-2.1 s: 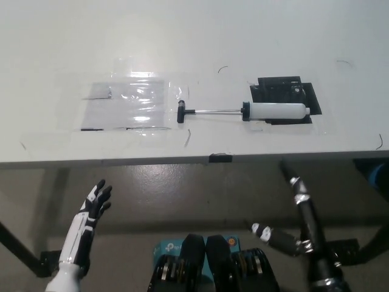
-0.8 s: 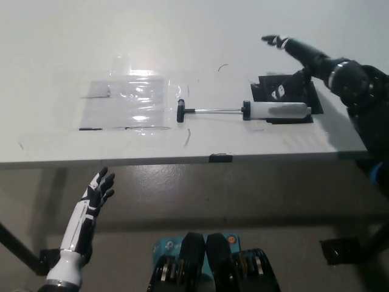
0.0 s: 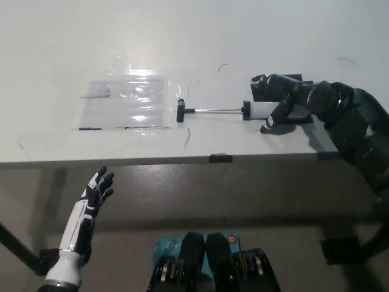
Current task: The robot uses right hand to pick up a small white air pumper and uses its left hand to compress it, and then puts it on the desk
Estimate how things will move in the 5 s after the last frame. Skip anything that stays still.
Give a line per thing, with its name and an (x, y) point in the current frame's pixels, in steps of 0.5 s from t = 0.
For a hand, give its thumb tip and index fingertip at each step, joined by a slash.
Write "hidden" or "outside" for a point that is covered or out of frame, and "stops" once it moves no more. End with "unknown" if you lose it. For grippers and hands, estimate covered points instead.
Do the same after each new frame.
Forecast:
small white air pump: (250, 111) (250, 111) (263, 83) (266, 79) (267, 73) (256, 82) (237, 102) (218, 126) (214, 155) (208, 169) (199, 176)
left robot hand: (96, 188)/(104, 167) (95, 188)/(103, 167) (95, 188)/(103, 167) (94, 187)/(102, 166) (93, 190)/(101, 169) (88, 197)/(96, 172) (74, 197)/(85, 163) (48, 162)/(63, 118) (50, 137)/(67, 93) (77, 118)/(89, 83) (101, 114)/(114, 92)
right robot hand: (262, 131)/(252, 80) (261, 131)/(256, 86) (269, 116)/(269, 75) (272, 112)/(271, 72) (275, 106)/(273, 66) (270, 110)/(263, 73) (258, 125)/(246, 91) (247, 150)/(228, 115) (245, 176)/(224, 143) (239, 188)/(212, 156) (230, 194)/(208, 163)

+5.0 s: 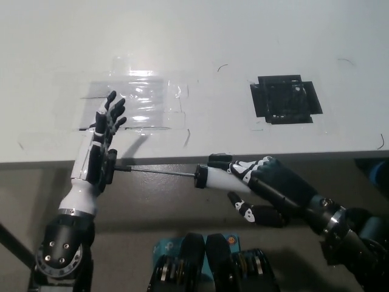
small white air pump: (199, 176) (200, 176) (196, 176) (205, 180) (216, 179) (247, 122) (278, 39) (275, 75) (279, 104) stops
left robot hand: (101, 114)/(114, 92) (112, 120)/(125, 92) (138, 129)/(145, 91) (184, 142)/(181, 96) (167, 141)/(163, 90) (75, 144)/(75, 95) (77, 192)/(82, 147) (82, 219)/(88, 178) (80, 229)/(86, 190) (82, 229)/(88, 190) (83, 229)/(89, 191)
right robot hand: (230, 194)/(208, 163) (228, 193)/(206, 164) (215, 190)/(191, 161) (211, 190)/(187, 163) (222, 189)/(205, 165) (256, 138)/(227, 108) (281, 53)/(262, 19) (277, 89)/(265, 62) (267, 119)/(253, 79) (262, 124)/(251, 52) (257, 140)/(267, 36)

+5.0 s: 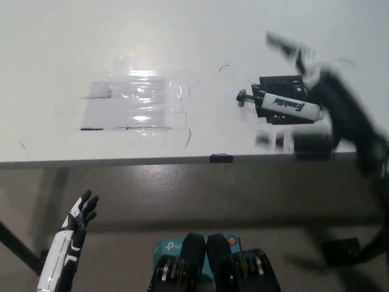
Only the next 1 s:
left robot hand: (83, 229)/(89, 191) (88, 220)/(95, 186) (89, 213)/(94, 179)
right robot hand: (257, 140)/(267, 36) (247, 227)/(278, 149) (246, 235)/(273, 183)

